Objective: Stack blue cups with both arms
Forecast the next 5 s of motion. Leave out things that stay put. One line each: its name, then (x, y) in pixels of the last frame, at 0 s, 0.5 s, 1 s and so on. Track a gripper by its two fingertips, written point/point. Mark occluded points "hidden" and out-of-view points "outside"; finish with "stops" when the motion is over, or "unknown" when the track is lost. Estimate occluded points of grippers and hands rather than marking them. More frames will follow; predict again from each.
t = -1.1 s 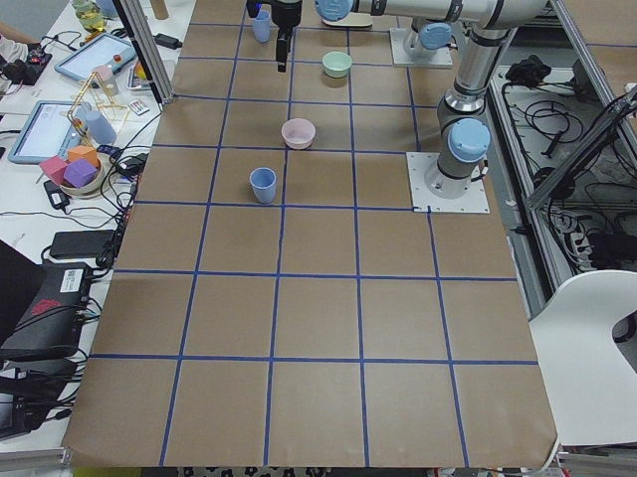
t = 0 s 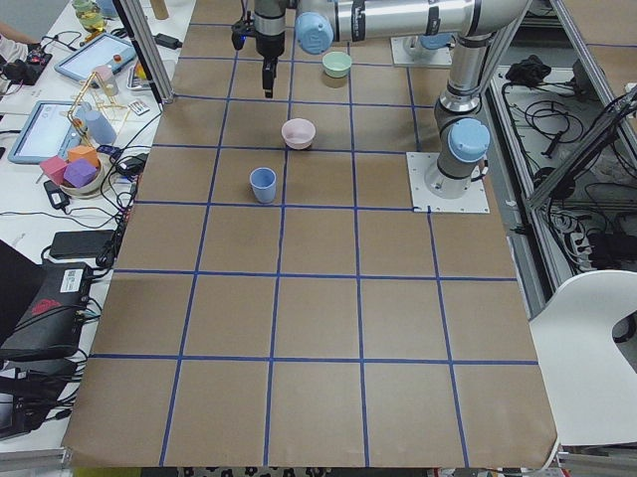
blue cup: (263, 185) (263, 185) (263, 185) (258, 170) (247, 136) (238, 105) (250, 93) (256, 86) stops
right gripper: (269, 97)/(270, 91) (264, 131)/(265, 125) (260, 165)/(261, 158) (254, 168)/(255, 161) (245, 130)/(246, 125) (238, 96)/(239, 92) (249, 85)/(250, 81) (253, 75)/(254, 71) (260, 64)/(261, 59) (276, 65)/(277, 60) (282, 72)/(283, 66)

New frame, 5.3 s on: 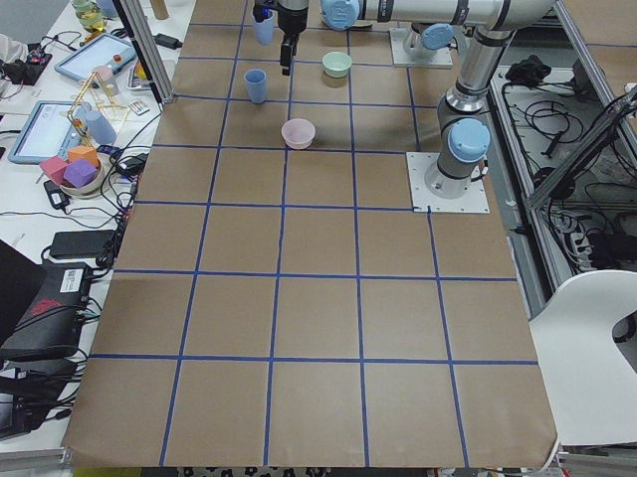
blue cup: (263, 28) (262, 40) (261, 53) (259, 64) (258, 70) stops
left gripper: (262, 20)/(263, 16) (261, 32)/(262, 28) (260, 44)/(261, 40) (259, 54)/(260, 50) (256, 57)/(257, 51) (253, 57)/(255, 51) (251, 48)/(253, 43) outside outside outside outside

